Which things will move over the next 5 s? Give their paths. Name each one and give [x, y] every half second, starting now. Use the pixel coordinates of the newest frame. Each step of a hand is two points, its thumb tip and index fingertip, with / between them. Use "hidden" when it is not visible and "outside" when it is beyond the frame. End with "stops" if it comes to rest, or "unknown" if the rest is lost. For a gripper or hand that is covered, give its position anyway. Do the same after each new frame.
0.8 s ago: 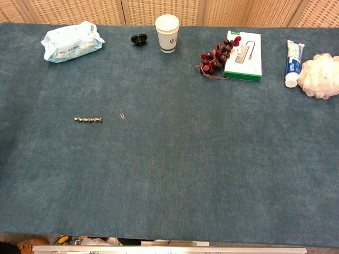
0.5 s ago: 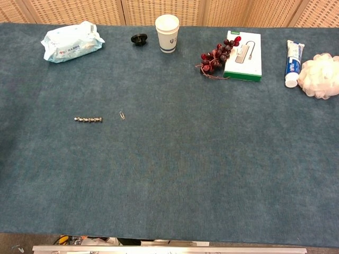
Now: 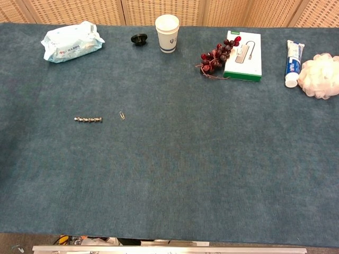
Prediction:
silver beaded magnetic rod: [88, 120] [88, 120] [88, 120] [88, 120] [88, 120] [88, 120] [88, 120] [89, 119] [90, 116] [88, 109] [85, 104]
five-fingered robot hand: outside [26, 111]/[33, 80] [50, 120]/[56, 98] [70, 126]/[73, 111] [77, 125]/[79, 113] [79, 122]/[78, 115] [79, 121]/[79, 116] [80, 121]/[80, 116] [80, 119]/[79, 114] [78, 113]/[76, 108] [75, 108]/[74, 104]

